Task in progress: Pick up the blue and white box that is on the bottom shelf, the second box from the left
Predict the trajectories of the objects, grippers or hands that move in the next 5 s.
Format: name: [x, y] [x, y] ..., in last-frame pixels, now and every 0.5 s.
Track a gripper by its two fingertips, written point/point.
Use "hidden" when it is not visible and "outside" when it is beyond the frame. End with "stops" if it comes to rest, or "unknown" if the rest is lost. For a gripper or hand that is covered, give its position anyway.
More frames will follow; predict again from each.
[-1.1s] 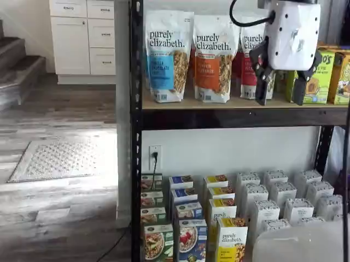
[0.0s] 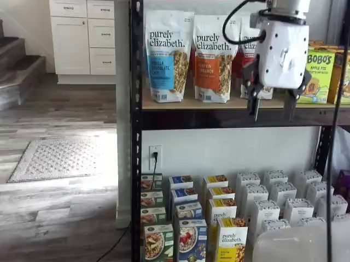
black two-finger gripper: [253, 120]/[289, 121] [244, 141]/[279, 141] [236, 161]/[270, 160] [228, 178]/[260, 176] [218, 187]/[249, 184] [209, 195]/[239, 192] [202, 201]/[231, 199] [194, 213]/[222, 211] [191, 219]/[219, 217] [190, 224]/[217, 222] [189, 231]/[216, 229]

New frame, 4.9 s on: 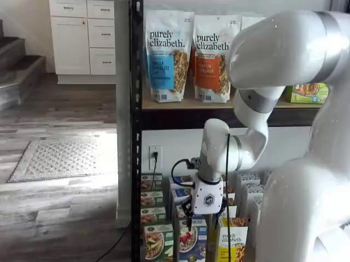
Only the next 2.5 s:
black two-finger gripper: [189, 230]/[216, 228] [189, 236]/[215, 235] [188, 240]/[214, 238] [188, 241]/[213, 240] [186, 238]/[211, 236] [182, 234]/[206, 233]

